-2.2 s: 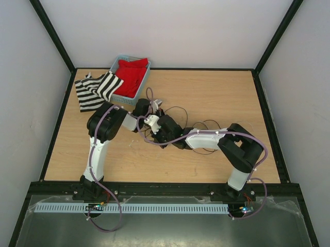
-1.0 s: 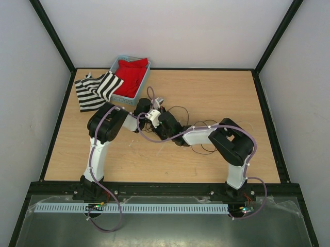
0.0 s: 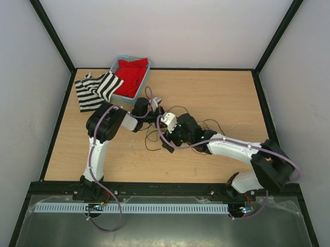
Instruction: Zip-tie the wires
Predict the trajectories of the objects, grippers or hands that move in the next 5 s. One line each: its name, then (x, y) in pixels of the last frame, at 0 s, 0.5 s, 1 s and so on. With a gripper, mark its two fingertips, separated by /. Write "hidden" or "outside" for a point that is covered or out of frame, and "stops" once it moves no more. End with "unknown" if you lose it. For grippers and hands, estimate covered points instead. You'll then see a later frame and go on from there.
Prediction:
robot's right gripper: (163, 145)/(171, 133) (176, 147)/(183, 133) (174, 144)/(175, 130) (170, 138)/(170, 126) (166, 139)/(166, 127) (164, 140)/(164, 128) (167, 139)/(167, 127) (167, 136)/(166, 124) (164, 137)/(163, 126) (164, 139)/(163, 131) (164, 137)/(164, 137)

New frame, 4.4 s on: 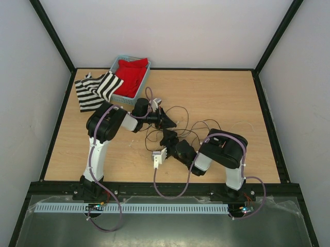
robot's right gripper: (163, 139)/(163, 130) (164, 137)/(164, 137) (164, 137)/(164, 137) (165, 138)/(165, 138) (163, 143)/(163, 143) (162, 146)/(162, 145) (158, 152)/(158, 148) (160, 152)/(160, 146) (163, 147)/(164, 139) (161, 144)/(162, 135) (160, 144)/(160, 136)

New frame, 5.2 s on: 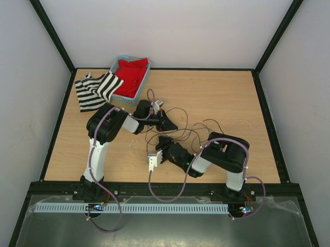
bundle of thin wires: (182, 134) (182, 134) (181, 134) (181, 134) (181, 134) (184, 136) (187, 138) (187, 139) stops
white zip tie: (169, 136) (168, 136) (167, 136) (167, 136) (167, 136) (169, 138) (170, 140) (173, 140) (175, 139) (176, 142) (178, 142)
robot's left gripper: (177, 128)/(177, 128) (177, 128)/(178, 128) (179, 126)/(179, 126) (179, 126)/(179, 126) (179, 126)/(179, 126) (179, 125)/(180, 125) (179, 127)/(180, 127) (180, 131)/(180, 131) (178, 126)/(178, 126) (175, 123)/(175, 124) (172, 121)/(173, 121)
robot's right gripper: (159, 144)/(158, 137) (157, 146)/(157, 139) (155, 145)/(155, 140) (154, 145)/(154, 145) (155, 145)/(155, 145) (163, 144)/(163, 144) (173, 148)/(173, 148) (172, 150)/(172, 150) (175, 142)/(175, 142) (176, 147)/(176, 147) (177, 146)/(177, 146)

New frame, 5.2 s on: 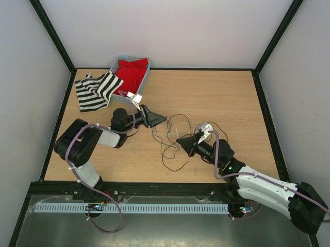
bundle of thin wires: (184, 139) (182, 139) (183, 139) (184, 139) (185, 139) (185, 139) (185, 139) (182, 138) (177, 136) stops
white zip tie: (179, 140) (185, 131) (198, 109) (201, 112) (202, 114) (202, 114) (202, 114) (202, 115) (199, 118) (193, 119) (190, 118)
robot's left gripper: (165, 117)/(166, 118) (154, 100)/(157, 102) (133, 88)/(146, 91) (153, 116)/(166, 125) (152, 140)/(167, 150) (148, 144)/(163, 153) (149, 145)/(164, 154) (140, 143)/(156, 150) (130, 135)/(146, 141) (135, 132)/(151, 138) (138, 115)/(153, 119)
robot's right gripper: (177, 139)/(177, 139) (181, 124)/(181, 124) (194, 103)/(194, 103) (199, 104)/(199, 104) (201, 106)/(201, 106) (201, 106)/(201, 106) (201, 106)/(201, 106) (201, 106)/(201, 106) (198, 110)/(198, 110) (191, 110)/(191, 110) (188, 108)/(188, 108)

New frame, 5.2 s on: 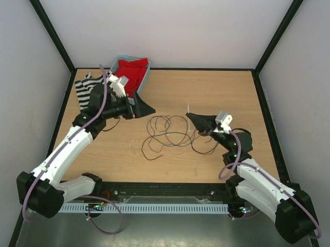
white zip tie: (189, 118) (183, 123) (179, 127) (175, 130) (173, 132) (173, 132) (173, 132) (167, 120) (173, 112) (176, 105) (175, 114)
robot's left gripper: (144, 112)/(155, 111) (153, 118)/(157, 105) (165, 125)/(169, 110) (175, 132)/(180, 120) (178, 127)/(180, 123) (177, 123)/(178, 122) (178, 122)/(178, 122) (168, 98)/(168, 98) (173, 88)/(173, 88) (176, 83)/(176, 83) (174, 96)/(174, 96)
robot's right gripper: (187, 112)/(187, 112) (183, 120)/(183, 120) (177, 127)/(177, 127) (173, 130)/(173, 130) (170, 133)/(170, 133) (170, 134)/(170, 134) (169, 134)/(169, 134) (171, 142)/(175, 131) (180, 137)/(187, 125) (180, 140)/(187, 129) (180, 141)/(186, 129)

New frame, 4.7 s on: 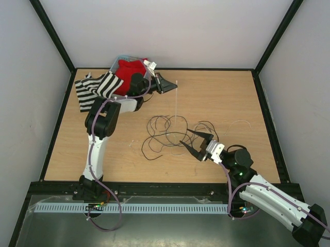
white zip tie: (176, 107) (173, 119) (171, 129) (172, 131) stops
robot's left gripper: (176, 85)/(176, 85) (173, 104)/(173, 104) (174, 112)/(174, 112) (173, 117)/(173, 117) (174, 119)/(174, 119) (172, 122)/(172, 122) stops
robot's right gripper: (180, 141)/(186, 129) (178, 141)/(185, 130) (173, 143)/(179, 135) (177, 158)/(186, 154) (180, 158)/(190, 156) (179, 149)/(189, 148) (179, 133)/(190, 132) (181, 129)/(191, 126) (180, 131)/(189, 126) (187, 128)/(198, 121) (185, 135)/(195, 124)

